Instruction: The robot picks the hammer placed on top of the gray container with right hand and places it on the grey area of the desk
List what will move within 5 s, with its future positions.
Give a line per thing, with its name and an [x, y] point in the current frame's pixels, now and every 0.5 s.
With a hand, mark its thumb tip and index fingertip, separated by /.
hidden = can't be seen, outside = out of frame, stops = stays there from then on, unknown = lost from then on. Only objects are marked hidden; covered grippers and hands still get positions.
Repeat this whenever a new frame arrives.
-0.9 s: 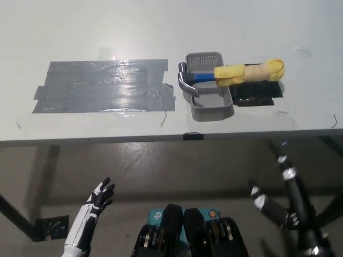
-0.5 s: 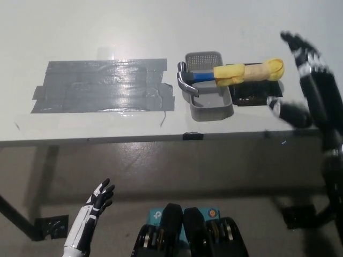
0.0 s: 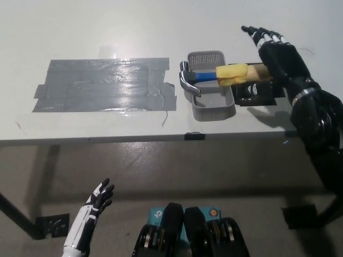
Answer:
claw hammer with yellow-wrapped handle: [231, 76] [231, 76] [231, 76] [231, 76] [232, 74] [230, 70] [232, 63] [213, 4] [150, 49] [120, 85] [136, 103]
left robot hand: [104, 194]/[108, 179] [105, 193]/[109, 178] [105, 193]/[109, 178] [104, 192]/[109, 177] [104, 191]/[110, 176] [105, 191]/[110, 176] [105, 187]/[110, 172] stops
right robot hand: [242, 91]/[242, 28] [249, 90]/[240, 37] [239, 92]/[227, 41] [237, 93]/[224, 44] [236, 87]/[225, 47] [234, 82]/[228, 57] [234, 76]/[225, 36] [217, 19]/[213, 0] [157, 64]/[147, 29] [127, 98]/[116, 66] [139, 115]/[136, 72]

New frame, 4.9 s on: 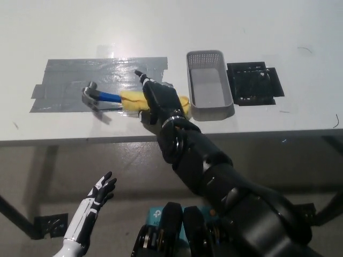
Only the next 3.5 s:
claw hammer with yellow-wrapped handle: [136, 101] [139, 108] stops
left robot hand: [105, 188]/[111, 173] [106, 187]/[111, 171] [106, 187]/[111, 171] [107, 177]/[113, 162] [108, 173]/[115, 158] [109, 175]/[116, 161] [109, 182]/[115, 168] [109, 183]/[115, 168]
right robot hand: [140, 114]/[135, 72] [135, 117]/[138, 73] [104, 70]/[123, 22] [135, 18]/[167, 0] [198, 89]/[235, 43] [239, 158]/[276, 101] [241, 203]/[274, 153] [238, 210]/[270, 160]

